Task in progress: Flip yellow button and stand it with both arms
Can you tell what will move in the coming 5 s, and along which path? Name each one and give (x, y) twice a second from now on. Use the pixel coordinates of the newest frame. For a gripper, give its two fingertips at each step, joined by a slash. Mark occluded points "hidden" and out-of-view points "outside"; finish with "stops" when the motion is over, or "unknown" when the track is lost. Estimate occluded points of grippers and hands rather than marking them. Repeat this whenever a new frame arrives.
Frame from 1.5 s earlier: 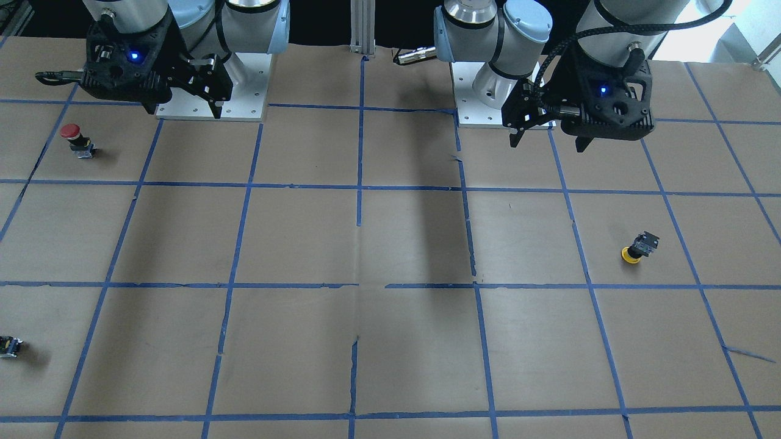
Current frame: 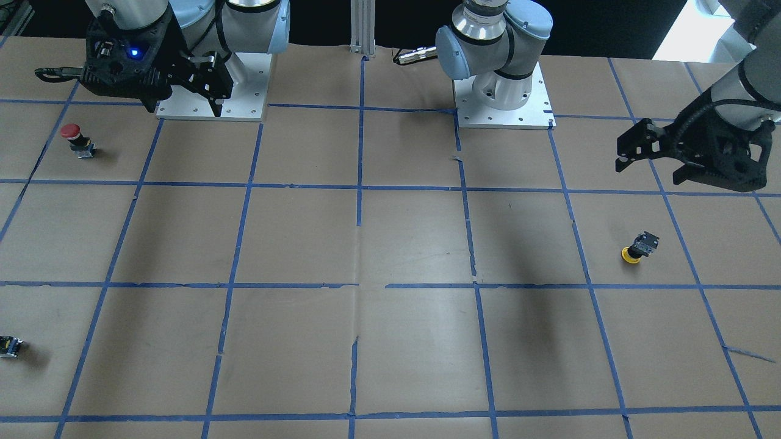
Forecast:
yellow push button: (639, 249) (639, 249) (639, 249) (639, 249) (640, 249) (642, 249) (643, 249) (633, 248) (590, 244) (547, 238) (461, 168)
robot's left gripper: (687, 194)/(636, 182) (682, 223)/(636, 209) (671, 241)/(630, 222) (664, 248)/(624, 228) (662, 248)/(622, 231) (654, 250)/(623, 234) (649, 248)/(631, 239) (648, 245)/(629, 235) (553, 236)/(536, 223) (456, 192)/(444, 176) (399, 131)/(393, 109)
robot's right gripper: (217, 111)/(157, 107) (216, 111)/(156, 107) (216, 111)/(155, 107) (215, 111)/(154, 107) (213, 112)/(153, 108) (213, 112)/(152, 108) (213, 112)/(153, 108) (214, 110)/(154, 108) (225, 116)/(169, 106) (253, 127)/(216, 110) (247, 125)/(235, 103)

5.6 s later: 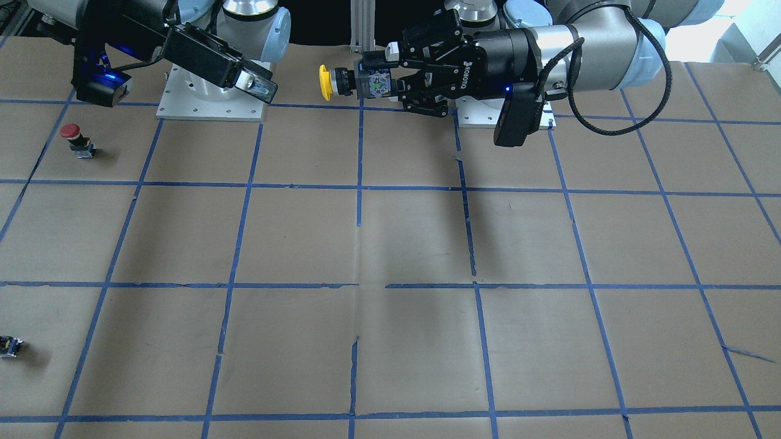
yellow push button: (356, 83) (353, 78) (351, 73) (350, 70) (350, 67) stops
robot's right gripper: (276, 92)/(272, 79) (306, 81)/(297, 68) (321, 75)/(311, 62) (330, 70)/(321, 58) (335, 78)/(328, 67) (337, 79)/(333, 72) (336, 76)/(333, 73) (333, 75)/(331, 71) (326, 70)/(319, 58) (322, 64)/(317, 46) (322, 67)/(322, 38)

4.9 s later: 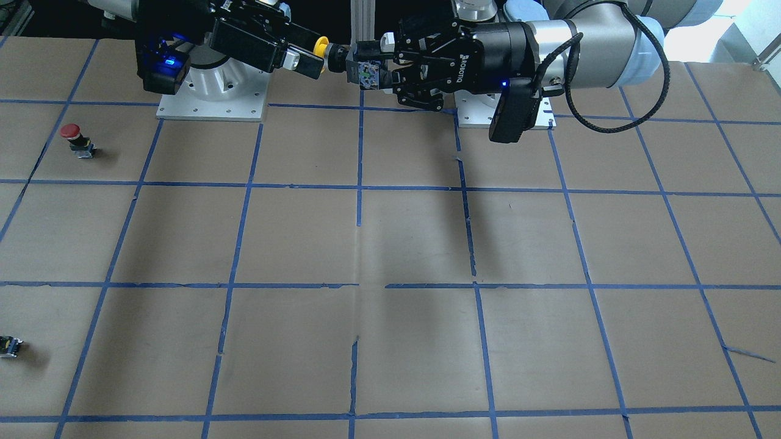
yellow push button: (349, 63) (349, 63) (349, 62) (349, 60) (349, 58) (349, 57) (349, 56) (335, 67) (310, 90) (285, 113) (241, 139)
robot's left gripper: (359, 79)/(357, 53) (359, 80)/(357, 54) (359, 78)/(357, 52) (358, 75)/(357, 49) (358, 74)/(357, 47) (358, 74)/(357, 47) (358, 72)/(357, 45) (358, 71)/(357, 44) (367, 82)/(365, 28) (389, 107)/(375, 53) (427, 147)/(395, 112)
robot's right gripper: (321, 67)/(320, 40) (324, 69)/(326, 34) (326, 71)/(327, 32) (327, 71)/(329, 29) (330, 65)/(333, 22) (337, 59)/(338, 32) (337, 58)/(339, 37) (337, 57)/(339, 37) (334, 58)/(335, 38) (283, 91)/(289, 74) (234, 145)/(233, 133)

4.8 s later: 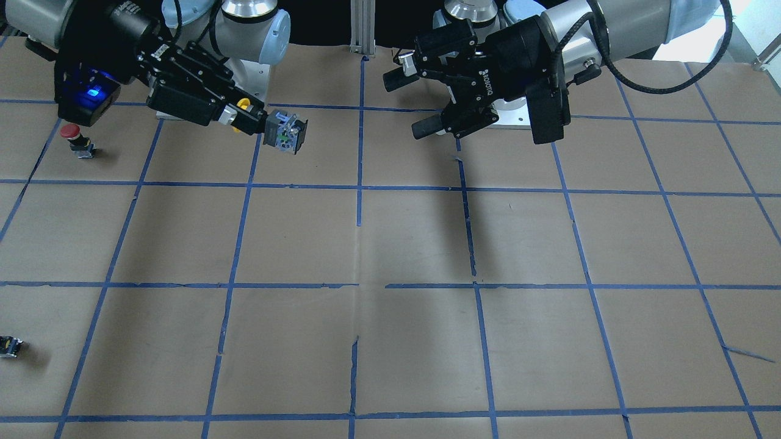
yellow push button: (272, 126) (206, 154) (140, 183) (90, 204) (57, 217) (41, 226) (40, 232) stops
robot's left gripper: (410, 130)/(385, 85) (445, 159)/(409, 133) (482, 164)/(438, 150) (515, 175)/(462, 166) (551, 154)/(493, 146) (575, 153)/(515, 146) stops
robot's right gripper: (257, 123)/(261, 109) (208, 156)/(198, 149) (145, 179)/(125, 175) (73, 208)/(53, 199) (45, 222)/(28, 209) (39, 227)/(28, 210) (35, 233)/(26, 216) (40, 235)/(30, 217) (43, 242)/(23, 208) (34, 236)/(2, 199) (50, 213)/(12, 179)

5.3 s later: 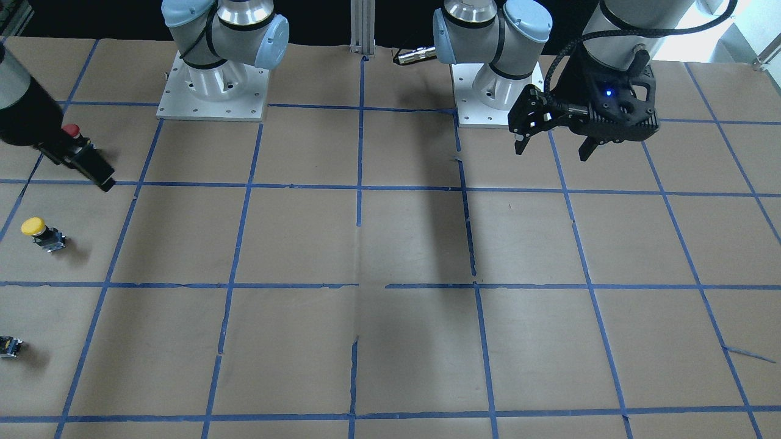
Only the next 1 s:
robot's right gripper: (109, 185)/(65, 160) (201, 135)/(147, 123) (212, 118)/(154, 115)

